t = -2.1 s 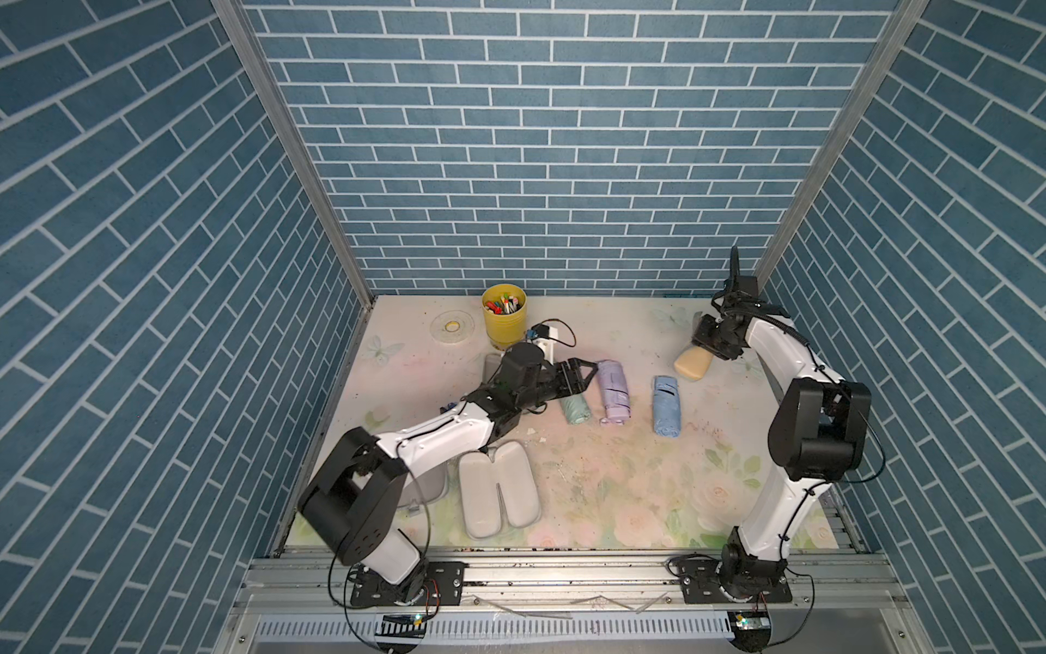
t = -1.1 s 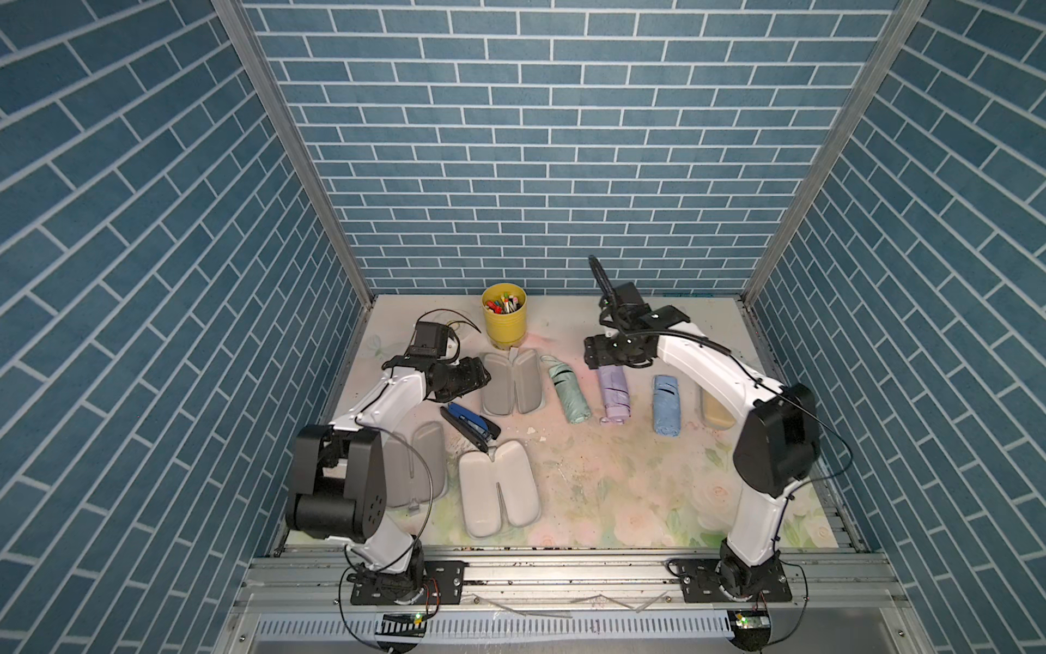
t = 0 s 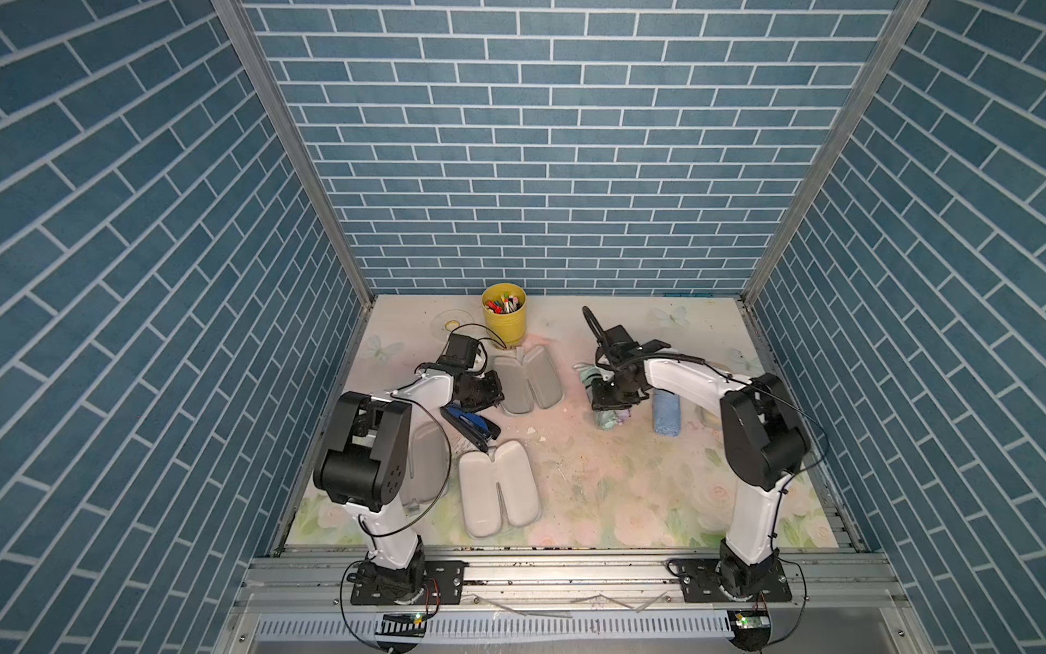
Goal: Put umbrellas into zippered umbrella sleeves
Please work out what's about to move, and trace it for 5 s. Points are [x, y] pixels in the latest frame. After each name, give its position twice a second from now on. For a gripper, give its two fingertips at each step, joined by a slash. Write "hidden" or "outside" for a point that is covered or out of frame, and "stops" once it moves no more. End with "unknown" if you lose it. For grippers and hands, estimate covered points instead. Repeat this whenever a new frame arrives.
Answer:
mint green zippered sleeve with grey lining: [526, 379] [572, 405] [583, 419] [597, 425] [600, 423] [603, 433] [595, 431] [589, 431] stops
mint green folded umbrella: [598, 397] [590, 415] [585, 427] [587, 422] [583, 425] [590, 435] hidden hidden hidden hidden hidden
robot's left gripper: [502, 399]/[505, 397] [546, 417]/[547, 417] [558, 433]/[559, 432] [566, 443]/[567, 443] [569, 443]/[571, 443] [570, 448]/[575, 447] [561, 441]/[577, 437] [568, 443]/[576, 440] [563, 435]/[584, 429] [564, 440]/[585, 434] [572, 440]/[581, 437]
robot's right gripper: [594, 408]/[605, 407] [586, 428]/[597, 430] [580, 440]/[591, 445] [580, 427]/[589, 433] [575, 430]/[589, 435] [585, 426]/[606, 431] [610, 427]/[634, 433] [577, 440]/[598, 441] [583, 440]/[592, 442] [603, 443]/[611, 447] [597, 434]/[612, 441]

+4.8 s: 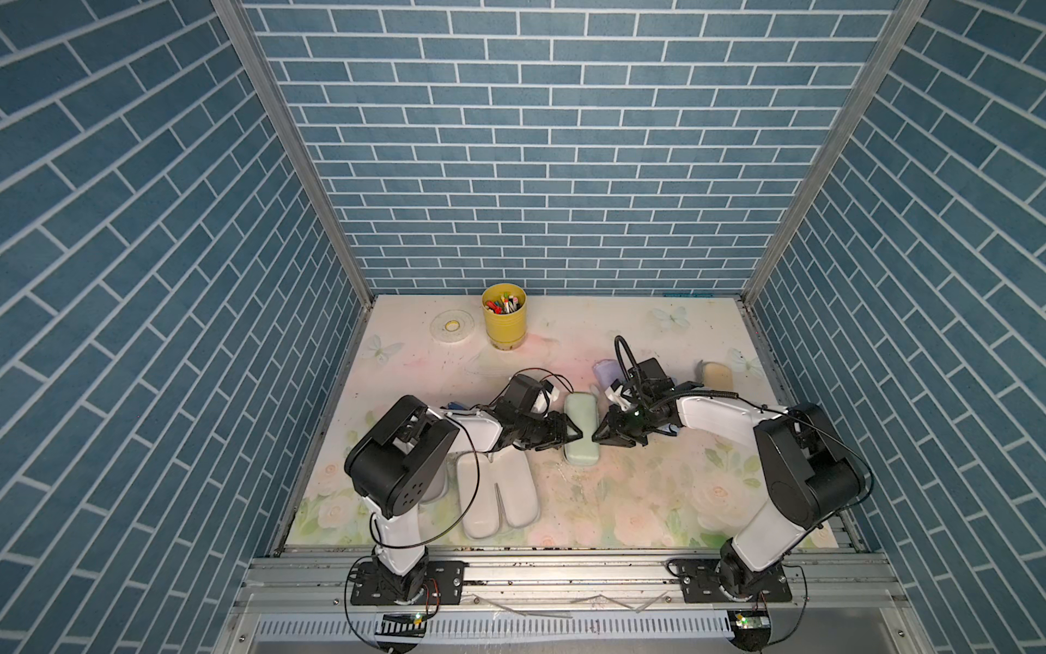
mint green zippered sleeve with grey lining: [582, 427] [583, 430] [587, 427] [585, 420] [586, 420] [587, 420] [583, 414] [579, 407] [567, 396] [559, 385] [557, 391]
robot's left gripper: [567, 441]/[583, 436] [573, 441]/[581, 438] [575, 442]/[583, 437] [550, 416]/[565, 405] [553, 436]/[573, 428] [572, 437]/[586, 432] [574, 436]/[581, 432] [552, 414]/[568, 402] [565, 393]/[573, 384] [559, 373]/[563, 367] [563, 384]/[569, 380]
robot's right gripper: [594, 439]/[600, 442] [592, 431]/[608, 440] [592, 428]/[594, 430] [591, 417]/[592, 418] [592, 418]/[596, 421] [598, 427]/[609, 437] [586, 422]/[594, 428] [587, 415]/[591, 419] [566, 402]/[570, 406] [595, 391]/[604, 388] [579, 394]/[588, 383]

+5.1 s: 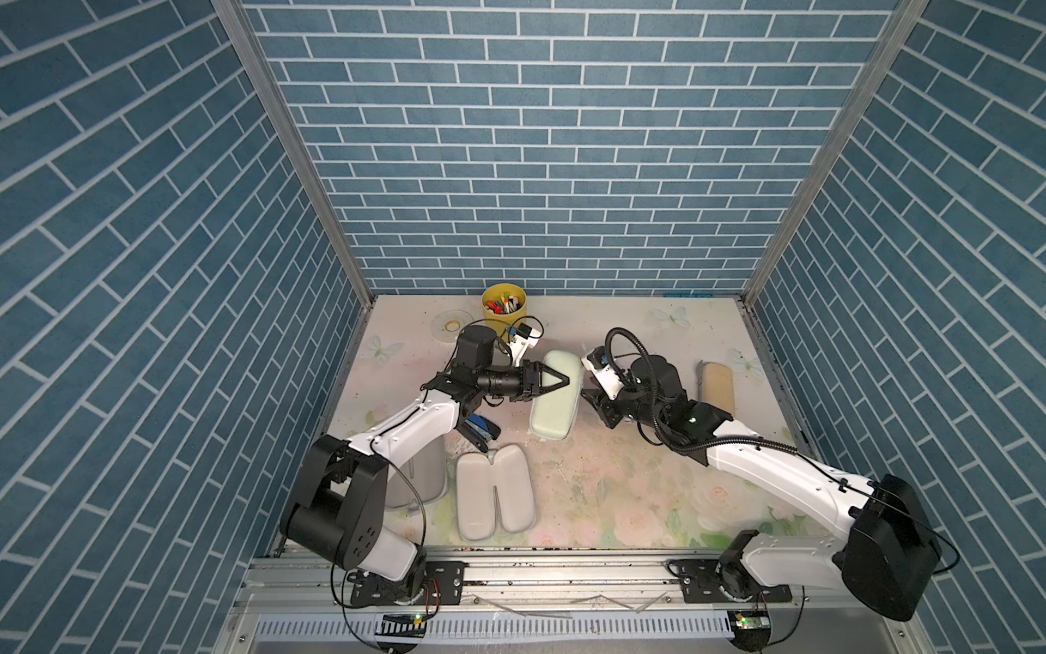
mint green zippered sleeve with grey lining: [557, 394] [559, 397] [556, 393] [551, 389] [551, 391] [552, 394] [553, 393] [553, 392] [546, 379] [542, 369] [530, 362]
robot's left gripper: [562, 385]/[569, 381] [565, 388]/[572, 385] [563, 383]/[571, 381] [551, 377]/[561, 380] [556, 380]/[566, 386] [559, 382]/[569, 388] [558, 379]/[569, 384] [558, 380]/[569, 386] [546, 367]/[558, 366] [537, 365]/[548, 360] [512, 350]/[522, 342]
robot's right gripper: [580, 391]/[590, 381] [581, 392]/[587, 385] [577, 397]/[578, 396] [589, 405]/[600, 392] [580, 402]/[593, 388] [572, 394]/[582, 382] [572, 390]/[573, 390] [573, 400]/[574, 400] [558, 428]/[558, 427] [541, 423]/[542, 423] [541, 390]/[561, 387]

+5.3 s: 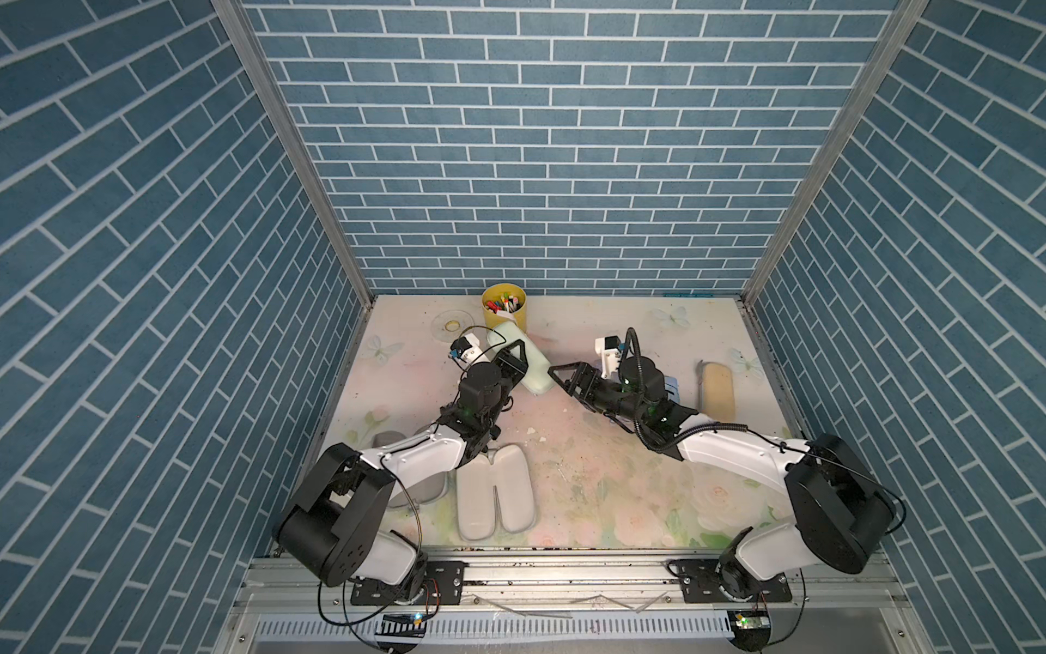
mint green zippered sleeve with grey lining: [523, 356] [528, 355] [547, 359] [561, 367] [562, 376] [563, 377] [562, 374] [558, 372] [556, 369] [549, 370] [541, 368]
robot's left gripper: [514, 351]/[522, 342] [523, 351]/[529, 342] [514, 355]/[526, 337] [517, 367]/[529, 353] [519, 377]/[536, 367] [535, 378]/[545, 371] [542, 376]/[547, 369] [535, 371]/[542, 363] stops
robot's right gripper: [550, 370]/[564, 382] [547, 364]/[555, 380] [568, 360]/[570, 365] [585, 371]/[586, 376] [586, 374]/[588, 379] [587, 374]/[589, 378] [595, 389]/[605, 396] [593, 409]/[607, 403] [591, 396]/[591, 396] [569, 400]/[569, 400] [539, 386]/[556, 387]

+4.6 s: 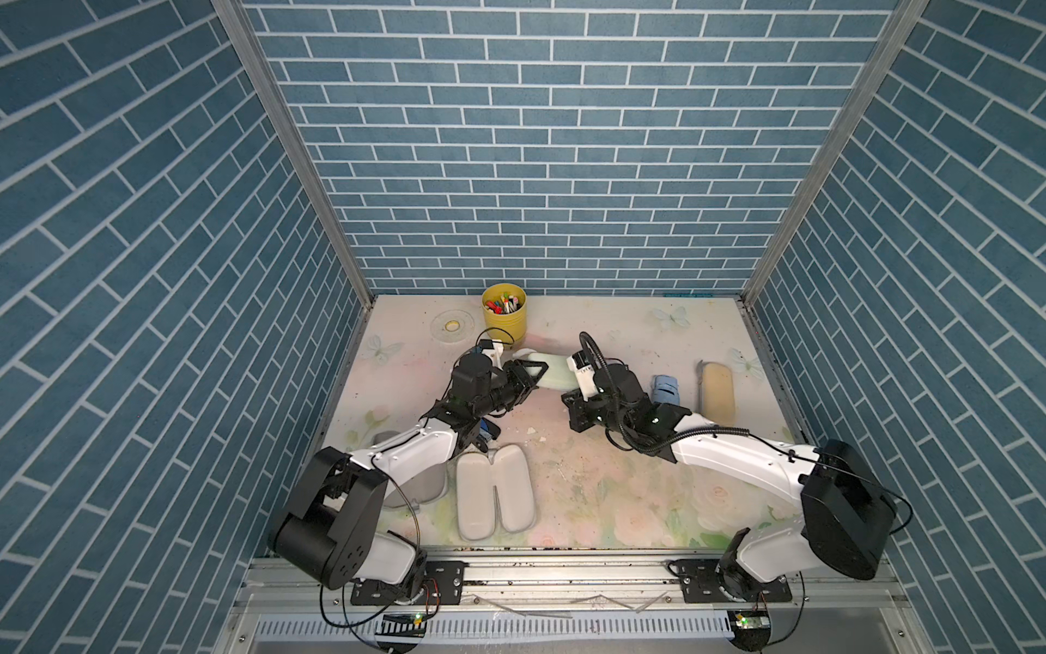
mint green zippered sleeve with grey lining: [547, 371] [543, 368] [547, 367] [553, 367] [567, 368] [572, 389] [577, 392] [573, 379] [570, 372] stops
robot's left gripper: [541, 375]/[547, 366] [527, 375]/[532, 365] [531, 379]/[536, 369] [536, 380]/[541, 370] [526, 386]/[537, 368] [548, 383]/[563, 377] [558, 393]/[570, 388] [563, 395]/[576, 391] [566, 376]/[572, 369] [563, 378]/[568, 372] [566, 387]/[571, 381]
robot's right gripper: [562, 398]/[562, 398] [556, 378]/[575, 385] [566, 358]/[573, 377] [572, 364]/[580, 384] [577, 357]/[579, 363] [573, 373]/[577, 376] [575, 376]/[579, 380] [570, 364]/[573, 368] [592, 359]/[598, 368] [590, 403]/[601, 392] [584, 395]/[592, 385]

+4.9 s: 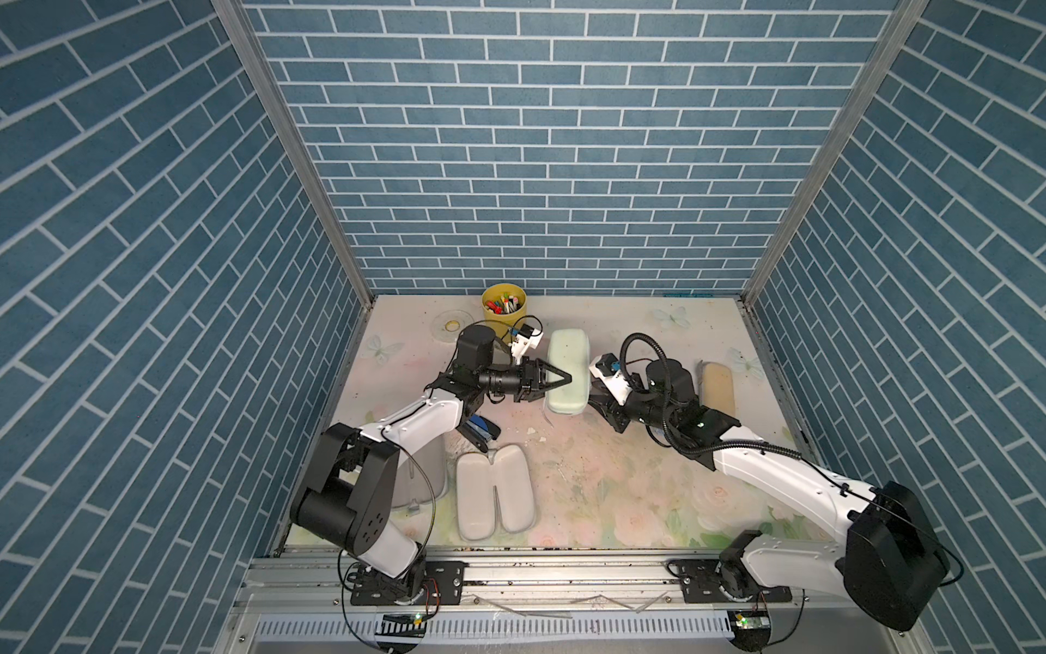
mint green zippered sleeve with grey lining: [569, 371] [567, 373] [566, 376] [559, 370] [557, 368] [551, 362] [561, 382] [593, 395] [614, 392] stops
lavender folded umbrella: [616, 392] [616, 392] [616, 392] [616, 392] [616, 392] hidden [616, 392] [629, 388] [643, 384] stops
robot's left gripper: [566, 385]/[571, 379] [566, 388]/[572, 383] [561, 386]/[567, 381] [553, 384]/[562, 380] [556, 382]/[565, 376] [547, 377]/[556, 369] [562, 405]/[573, 398] [582, 409]/[593, 404] [604, 402]/[625, 393] [520, 377]/[554, 369] [425, 395]/[456, 376]
robot's right gripper: [584, 397]/[592, 386] [584, 393]/[586, 389] [580, 410]/[580, 410] [567, 425]/[567, 424] [545, 417]/[545, 416] [539, 420]/[555, 406] [612, 385]/[642, 381] [614, 393]/[637, 390] [634, 388]/[665, 387] [568, 415]/[592, 413] [524, 464]/[531, 463]

